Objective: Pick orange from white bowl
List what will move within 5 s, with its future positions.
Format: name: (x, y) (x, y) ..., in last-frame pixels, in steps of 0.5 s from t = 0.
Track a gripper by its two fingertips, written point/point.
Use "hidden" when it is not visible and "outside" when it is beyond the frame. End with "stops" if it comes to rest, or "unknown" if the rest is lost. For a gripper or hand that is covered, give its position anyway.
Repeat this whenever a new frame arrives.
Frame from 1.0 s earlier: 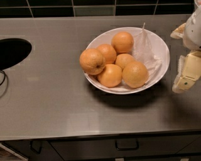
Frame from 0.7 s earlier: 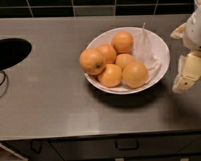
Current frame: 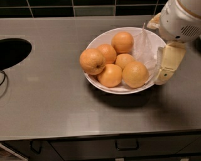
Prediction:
robot gripper: (158, 83)/(149, 26) (154, 85)/(139, 29) (153, 86)/(135, 30) (138, 85)/(119, 31) (123, 85)/(104, 32) (111, 82)/(94, 36) (106, 78)/(92, 41) (102, 76)/(90, 44) (100, 77)/(87, 46) (98, 77)/(85, 47) (96, 77)/(84, 48)

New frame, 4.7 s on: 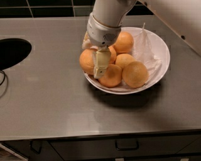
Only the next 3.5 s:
large orange: (92, 62) (92, 62) (92, 62) (92, 61) (92, 61) (93, 59) (98, 49) (100, 41)
robot gripper: (97, 77)/(85, 48) (96, 77)/(84, 49) (96, 78)/(84, 50) (96, 78)/(85, 51) (95, 76)/(86, 52) (96, 74)/(87, 49) (100, 66)/(90, 36) (103, 60)/(92, 27)

